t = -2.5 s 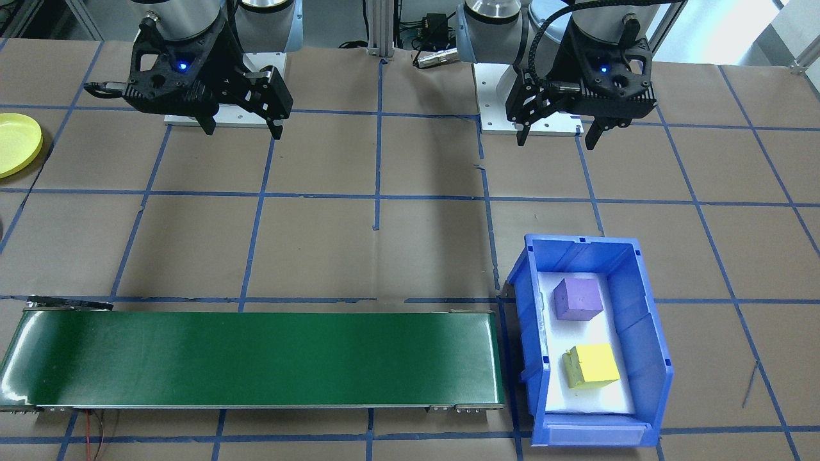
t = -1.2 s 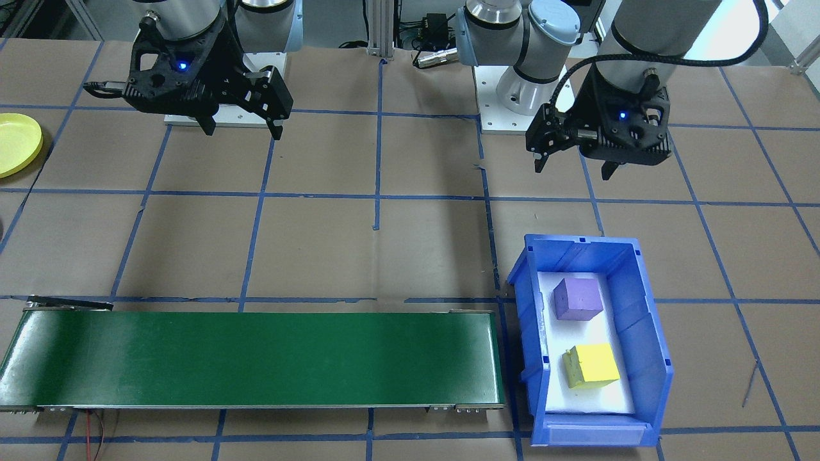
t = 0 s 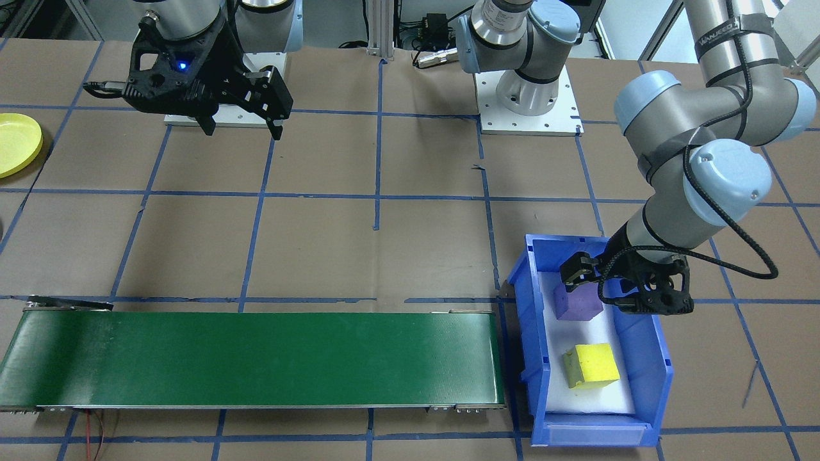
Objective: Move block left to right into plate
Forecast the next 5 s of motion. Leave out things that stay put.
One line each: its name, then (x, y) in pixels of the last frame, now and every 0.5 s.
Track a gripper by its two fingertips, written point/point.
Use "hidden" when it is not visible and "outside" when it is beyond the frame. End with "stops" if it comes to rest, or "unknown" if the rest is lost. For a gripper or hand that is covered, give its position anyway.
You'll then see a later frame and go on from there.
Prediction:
purple block: (578, 298) (578, 298) (578, 298) (584, 290) (551, 302) (516, 315) (491, 328) (477, 341) (463, 351) (451, 352) (430, 351)
robot's left gripper: (622, 289)/(570, 289) (605, 300)/(562, 300) (579, 303)/(566, 303) (589, 292)/(577, 292) (580, 284)/(566, 284) (533, 293)/(519, 293) (489, 331)/(476, 330) (480, 345)/(463, 344) (494, 350)/(440, 347) (497, 345)/(441, 342) (540, 311)/(481, 312)

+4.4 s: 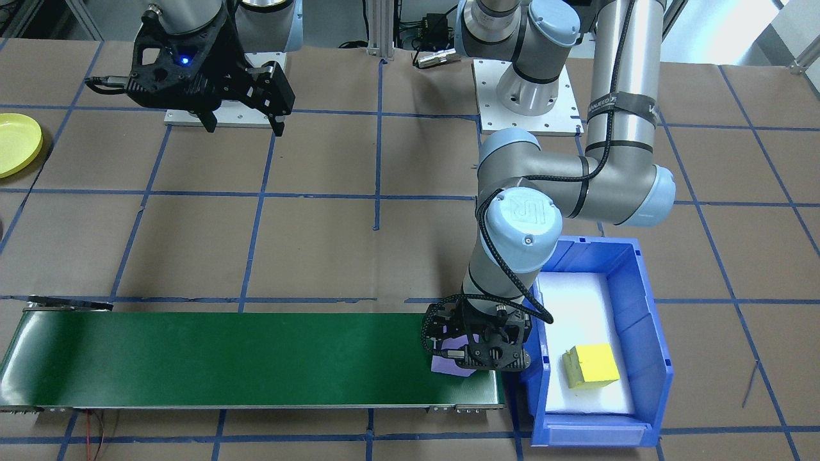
purple block: (454, 352) (433, 351) (412, 351) (391, 351) (371, 351) (351, 351) (331, 351) (311, 351) (291, 351) (271, 351) (250, 351)
yellow block: (591, 366) (591, 366) (591, 366) (591, 366) (591, 366) (591, 366) (595, 358) (600, 347) (571, 339) (533, 332) (496, 326)
robot's left gripper: (495, 347)/(440, 344) (528, 312)/(469, 311) (593, 318)/(535, 322) (627, 338)/(574, 342) (616, 353)/(569, 358) (596, 364)/(568, 367) (593, 366)/(578, 368) (600, 349)/(592, 350) (601, 323)/(597, 324) (558, 312)/(557, 312) (497, 321)/(496, 321)

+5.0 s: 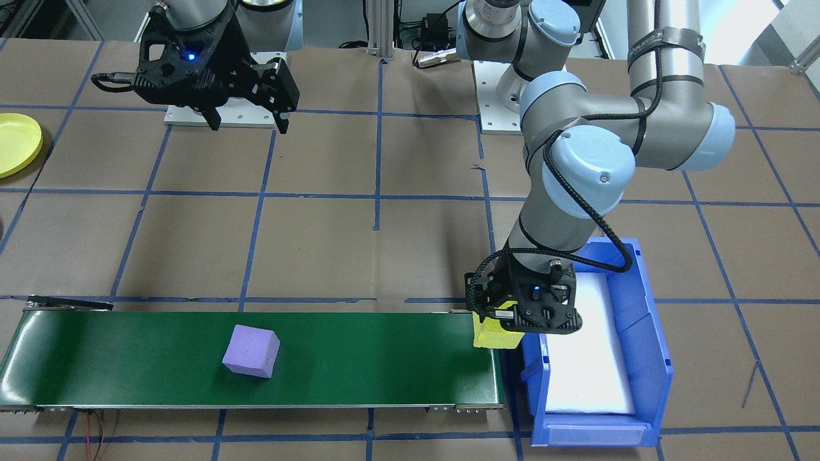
purple block: (251, 351) (230, 351) (209, 351) (188, 352) (167, 352) (154, 356) hidden hidden hidden hidden hidden
yellow block: (497, 325) (475, 340) (456, 350) (446, 350) (436, 351) (418, 351) (396, 351) (374, 351) (352, 351) (331, 351) (309, 351)
robot's left gripper: (500, 320)/(499, 320) (456, 334)/(454, 333) (482, 345)/(439, 342) (489, 341)/(433, 338) (512, 291)/(452, 288) (567, 188)/(504, 188) (604, 120)/(537, 119) (598, 116)/(534, 115) (600, 110)/(535, 108) (612, 125)/(543, 116) (614, 118)/(547, 114)
robot's right gripper: (282, 128)/(219, 126) (277, 139)/(215, 135) (247, 195)/(190, 185) (202, 285)/(148, 273) (179, 327)/(130, 320) (180, 353)/(141, 350) (141, 351)/(126, 350) (25, 292)/(8, 292) outside outside outside

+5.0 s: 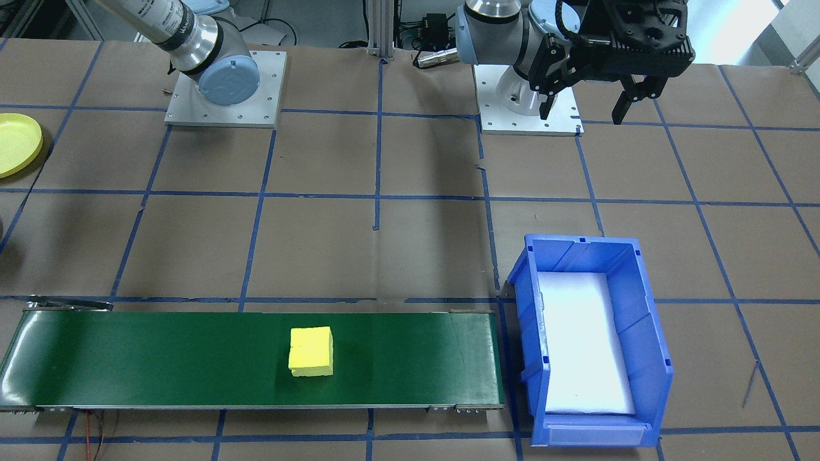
yellow block: (310, 351) (288, 351) (267, 351) (246, 351) (224, 351) (201, 351) (145, 343) (89, 336) hidden hidden hidden
robot's left gripper: (614, 119)/(547, 114) (614, 114)/(547, 111) (609, 107)/(545, 108) (610, 109)/(546, 111) (610, 123)/(549, 126) (608, 136)/(546, 139) (599, 144)/(550, 144) (588, 146)/(560, 146) (591, 144)/(563, 144) (602, 138)/(556, 138) (613, 133)/(549, 134)
robot's right gripper: outside outside (45, 252)/outside (150, 290)/(103, 306) (206, 314)/(160, 336) (228, 323)/(185, 346) (213, 335)/(196, 343) (131, 329)/(116, 333) outside outside outside

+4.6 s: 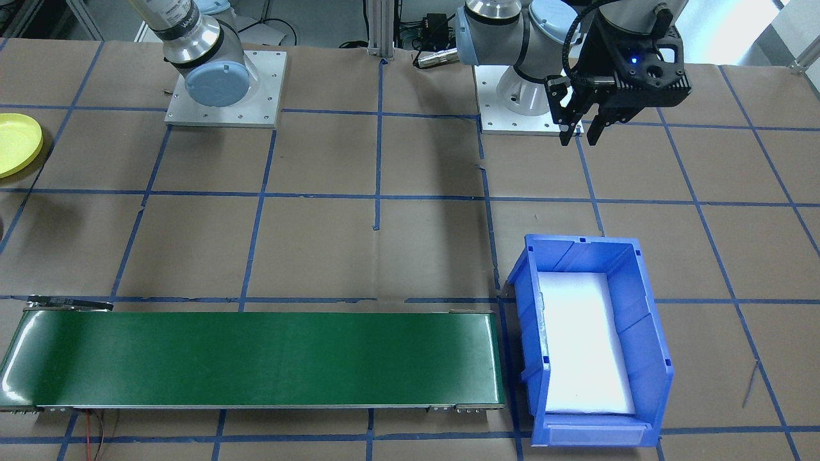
robot's right gripper: outside outside outside outside outside outside (72, 124)/(11, 169) (170, 124)/(108, 160) (213, 117)/(147, 127) (223, 118)/(162, 103) (217, 118)/(155, 102)

